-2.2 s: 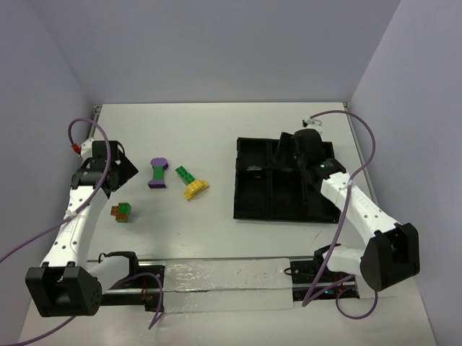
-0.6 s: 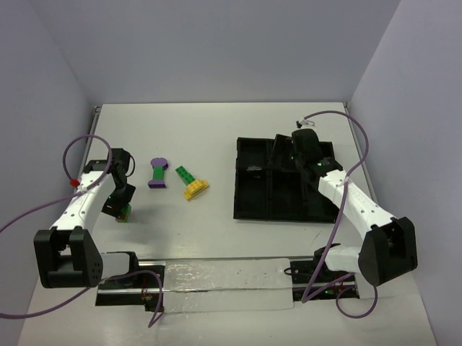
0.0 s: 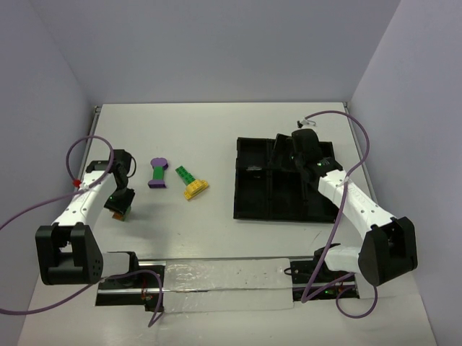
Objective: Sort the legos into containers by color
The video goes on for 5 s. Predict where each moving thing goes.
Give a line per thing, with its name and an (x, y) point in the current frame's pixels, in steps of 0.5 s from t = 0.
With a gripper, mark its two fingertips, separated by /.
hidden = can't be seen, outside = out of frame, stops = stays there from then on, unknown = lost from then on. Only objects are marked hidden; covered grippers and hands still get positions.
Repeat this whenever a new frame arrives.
green and brown lego stack: (121, 211) (122, 187) (168, 146) (189, 142) (186, 141) (184, 138) (182, 135) stops
robot's left gripper: (123, 215)/(127, 208) (120, 190)/(126, 184) (163, 151)/(171, 148) (185, 145)/(192, 144) (180, 143)/(187, 142) (173, 142)/(190, 137) (170, 140)/(190, 134) (183, 161)/(200, 155) (182, 179)/(198, 170) (184, 180)/(195, 174) (186, 179)/(192, 176)

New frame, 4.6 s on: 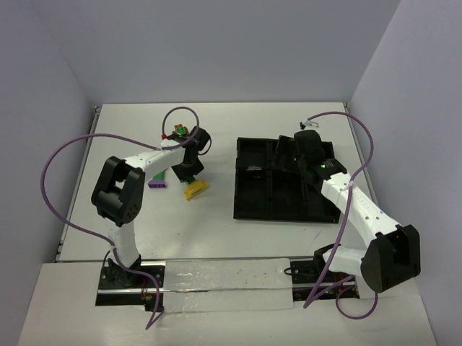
long yellow lego plate: (197, 191) (197, 188) (204, 178) (207, 168) (200, 163) (196, 163) (196, 163) (195, 165) (197, 166) (212, 162) (241, 151)
rounded yellow lego brick: (194, 187) (194, 184) (196, 176) (196, 168) (189, 165) (186, 166) (186, 166) (185, 166) (184, 166) (180, 165) (172, 163)
square green lego brick: (189, 181) (191, 177) (200, 167) (205, 158) (196, 153) (191, 154) (190, 154) (189, 154) (189, 154) (184, 154) (173, 152)
flat green lego plate: hidden hidden hidden (202, 144) (191, 141) (185, 141) (184, 141) (184, 141) (184, 142) (178, 142) (167, 141)
flat green lego plate: (193, 185) (193, 182) (198, 171) (200, 162) (192, 158) (188, 159) (187, 159) (187, 159) (187, 159) (182, 158) (172, 157)
green lego brick: (188, 178) (190, 175) (195, 164) (197, 154) (188, 151) (183, 152) (183, 152) (183, 152) (182, 153) (177, 152) (167, 151)
robot's left gripper: (184, 180)/(195, 174) (186, 177)/(193, 174) (192, 156)/(200, 155) (197, 155)/(202, 154) (187, 154)/(193, 152) (183, 155)/(188, 151) (182, 155)/(188, 151) (182, 154)/(187, 151) (183, 154)/(188, 151) (176, 159)/(182, 155) (166, 153)/(172, 149)
robot's right gripper: (274, 159)/(298, 164) (274, 160)/(297, 165) (264, 158)/(287, 161) (243, 158)/(260, 161) (217, 162)/(233, 163) (199, 161)/(210, 163) (194, 161)/(202, 162) (195, 162)/(196, 162) (197, 162)/(197, 162) (208, 159)/(209, 159) (242, 144)/(244, 145)

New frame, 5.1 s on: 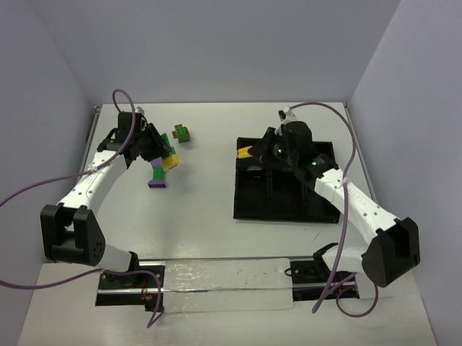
long yellow lego plate: (246, 152) (258, 178) (252, 198) stops
rounded yellow lego brick: (170, 162) (170, 164) (171, 161) (178, 163) (185, 165) (186, 166) (185, 165) (186, 166) (186, 168) (186, 170) (193, 176)
square green lego brick: (171, 151) (171, 153) (171, 151) (178, 153) (185, 155) (186, 156) (186, 155) (186, 156) (186, 158) (186, 160) (188, 164)
flat green lego plate: (165, 141) (165, 143) (165, 141) (173, 144) (178, 146) (180, 147) (179, 146) (180, 147) (180, 148) (181, 152) (182, 153)
flat green lego plate: (170, 156) (170, 158) (171, 156) (178, 158) (185, 160) (186, 161) (186, 160) (187, 162) (187, 163) (187, 167) (187, 169)
green lego brick: (165, 151) (165, 152) (165, 151) (173, 152) (179, 154) (180, 155) (180, 154) (180, 156) (180, 156) (180, 160) (182, 162)
robot's left gripper: (164, 153)/(170, 149) (164, 155)/(170, 151) (164, 154)/(170, 149) (172, 154)/(178, 149) (179, 159)/(184, 154) (181, 159)/(186, 154) (180, 158)/(185, 153) (182, 159)/(187, 153) (181, 159)/(186, 154) (182, 163)/(187, 158) (181, 165)/(186, 160)
robot's right gripper: (250, 151)/(251, 151) (259, 176)/(260, 176) (247, 184)/(264, 184) (224, 165)/(240, 162) (198, 176)/(209, 174) (185, 169)/(196, 169) (184, 166)/(193, 167) (184, 163)/(194, 163) (183, 162)/(190, 162) (184, 165)/(187, 165) (187, 172)/(190, 172)

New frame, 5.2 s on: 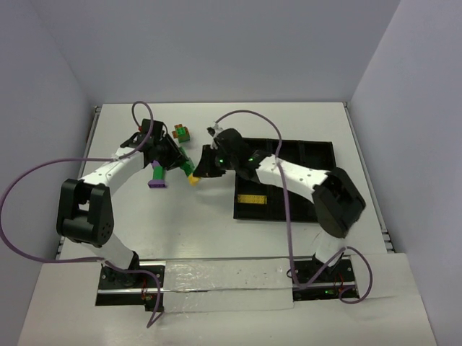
rounded yellow lego brick: (195, 178) (230, 180) (253, 183) stops
square green lego brick: (189, 165) (188, 164) (188, 167) (198, 167) (208, 162) (207, 159) (206, 154) (206, 154) (206, 154) (208, 155) (214, 160)
flat green lego plate: (182, 154) (181, 153) (183, 155) (196, 153) (206, 147) (204, 144) (204, 139) (204, 138) (204, 138) (203, 138) (198, 136)
flat green lego plate: (188, 169) (186, 169) (186, 172) (192, 173) (201, 169) (199, 167) (199, 163) (199, 162) (199, 162) (198, 162) (194, 160)
green lego brick: (183, 162) (181, 162) (182, 164) (190, 163) (199, 159) (198, 157) (197, 153) (196, 152) (196, 152) (196, 152) (192, 150)
robot's left gripper: (182, 164)/(187, 159) (180, 163)/(186, 159) (181, 166)/(187, 162) (191, 164)/(196, 162) (201, 158)/(205, 156) (200, 157)/(203, 155) (199, 151)/(201, 149) (199, 151)/(201, 149) (199, 151)/(201, 149) (199, 151)/(201, 149) (194, 149)/(196, 147)
robot's right gripper: (194, 174)/(197, 174) (247, 173)/(250, 174) (254, 178)/(256, 178) (247, 173)/(258, 173) (218, 156)/(227, 155) (210, 159)/(217, 159) (207, 158)/(211, 159) (206, 157)/(206, 159) (206, 157)/(205, 160) (203, 156)/(203, 158) (213, 159)/(212, 162)

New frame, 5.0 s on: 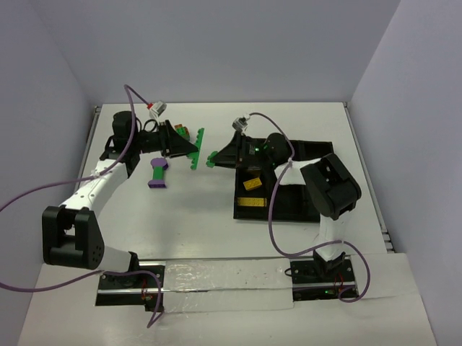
square green lego brick: (212, 159) (243, 162) (279, 162) (287, 185) (290, 190) stops
flat green lego plate: (199, 137) (190, 132) (188, 132) (201, 139) (204, 143) (210, 145) (211, 145) (215, 151) (243, 153) (278, 182) (279, 189)
flat green lego plate: (195, 161) (188, 157) (186, 156) (198, 160) (201, 163) (204, 165) (206, 165) (205, 166) (204, 163) (203, 159) (203, 157)
green lego brick: (193, 151) (185, 146) (183, 146) (195, 151) (199, 153) (203, 155) (204, 155) (204, 155) (204, 153) (201, 149) (200, 147)
robot's left gripper: (196, 150)/(197, 148) (187, 146)/(189, 144) (184, 145)/(188, 142) (200, 153)/(205, 150) (199, 153)/(205, 152) (204, 155)/(209, 154) (206, 154)/(211, 154) (206, 155)/(211, 154) (205, 155)/(210, 154) (201, 149)/(207, 147) (200, 148)/(206, 145)
robot's right gripper: (211, 159)/(210, 162) (229, 160)/(231, 163) (277, 162)/(286, 163) (288, 185)/(297, 187) (282, 177)/(296, 180) (224, 141)/(241, 141) (211, 137)/(225, 141) (214, 145)/(215, 146) (236, 141)/(239, 142) (285, 171)/(289, 172) (274, 181)/(291, 183)

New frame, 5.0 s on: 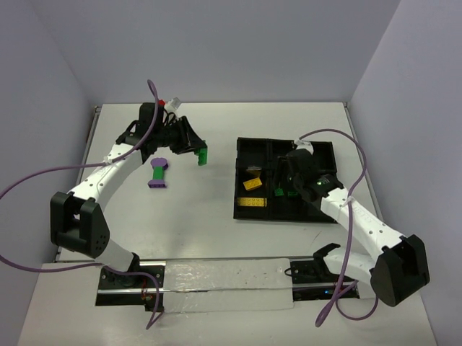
flat green lego plate: (203, 157) (203, 155) (202, 154) (209, 151) (242, 151) (284, 166) hidden (287, 207) stops
green lego brick: (200, 147) (199, 146) (197, 146) (196, 147) (196, 148) (208, 151) (221, 157) (238, 164) (256, 167) (277, 181) (281, 182)
robot's left gripper: (200, 148)/(206, 145) (198, 145)/(203, 141) (196, 146)/(202, 142) (195, 146)/(201, 142) (194, 147)/(199, 143) (210, 151)/(216, 148) (226, 156)/(230, 155) (239, 166)/(241, 166) (260, 165)/(262, 166) (280, 179)/(287, 178) (277, 178)/(287, 178)
robot's right gripper: (273, 180)/(290, 182) (214, 163)/(230, 160) (196, 159)/(209, 157) (202, 158)/(203, 158) (238, 154)/(241, 154) (282, 183)/(285, 184) (276, 182)/(293, 186) (286, 163)/(304, 168) (300, 161)/(318, 167) (337, 160)/(354, 171) (333, 161)/(350, 172)

